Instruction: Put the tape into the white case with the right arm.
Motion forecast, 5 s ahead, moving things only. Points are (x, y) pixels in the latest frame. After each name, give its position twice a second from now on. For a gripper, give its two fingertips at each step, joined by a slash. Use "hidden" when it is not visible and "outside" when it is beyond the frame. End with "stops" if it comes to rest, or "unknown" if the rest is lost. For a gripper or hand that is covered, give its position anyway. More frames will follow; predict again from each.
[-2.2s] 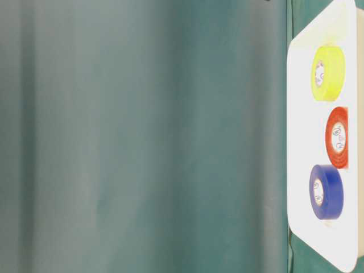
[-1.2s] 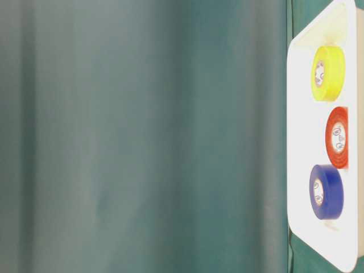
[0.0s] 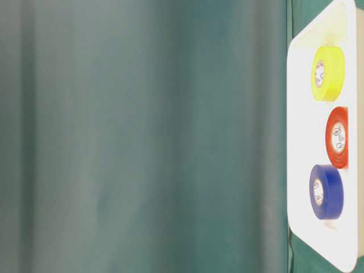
robot's right gripper: outside outside outside outside outside outside outside outside outside (316, 71)/(313, 72) (307, 65)/(304, 65)

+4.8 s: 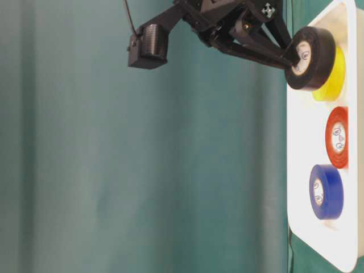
black tape roll: (310, 59) (327, 60) (344, 62) (347, 62) stops
robot's right gripper: (303, 67)/(300, 67) (309, 67)/(306, 67) (326, 62)/(299, 63) (329, 20)/(302, 27) outside outside outside outside outside outside outside

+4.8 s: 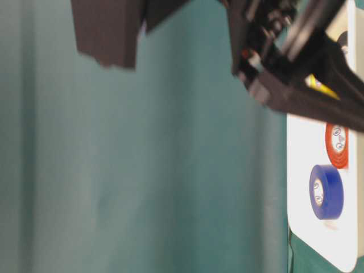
white tape roll: hidden hidden hidden hidden hidden hidden hidden hidden (334, 200) (311, 196) (304, 194)
robot's right gripper: outside outside outside outside outside outside outside outside (348, 207)/(341, 206) (294, 192)/(291, 190) (292, 201)/(288, 199)

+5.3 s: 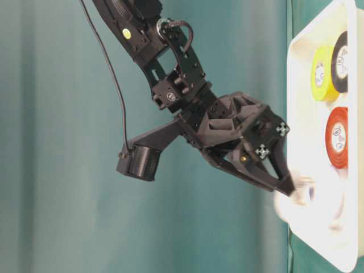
white tape roll: (309, 195) (338, 205) (346, 205) stops
robot's right gripper: (297, 199)/(290, 196) (310, 203)/(281, 189) (309, 127)/(279, 123) (313, 20)/(284, 30) outside outside outside outside outside/(362, 90) outside outside

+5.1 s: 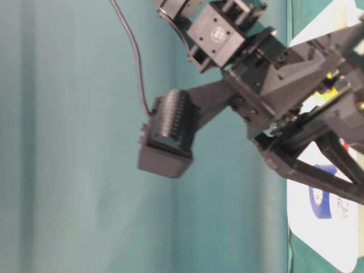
green tape roll: hidden hidden hidden (363, 229) (355, 214) (315, 173) (292, 143) (301, 138) (316, 138) stops
robot's right gripper: outside outside outside outside outside (343, 182)/(337, 180) (307, 149)/(303, 148) (307, 145)/(303, 143) (318, 146)/(293, 136) (304, 107)/(280, 100) (305, 19)/(280, 22)

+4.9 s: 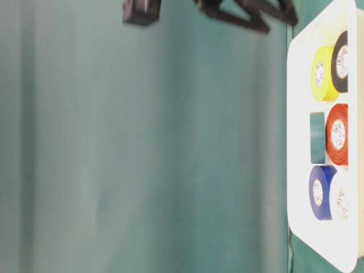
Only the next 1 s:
robot's right gripper: (305, 33)/(280, 34) outside outside

